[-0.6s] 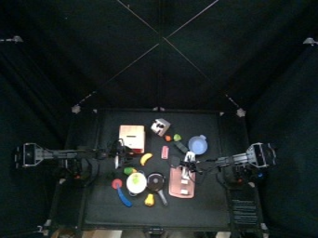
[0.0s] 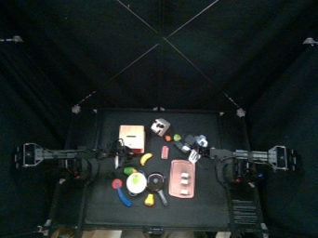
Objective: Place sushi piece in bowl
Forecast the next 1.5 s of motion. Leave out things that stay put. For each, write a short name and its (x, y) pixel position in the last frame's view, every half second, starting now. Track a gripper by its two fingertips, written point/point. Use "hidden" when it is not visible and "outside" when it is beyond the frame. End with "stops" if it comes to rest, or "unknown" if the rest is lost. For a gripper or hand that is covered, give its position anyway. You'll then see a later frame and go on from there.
white sushi piece: (186, 148) (194, 145) stops
right gripper: (184, 151)/(187, 145) (192, 148)/(196, 143) (195, 147)/(199, 142) (194, 148)/(199, 141)

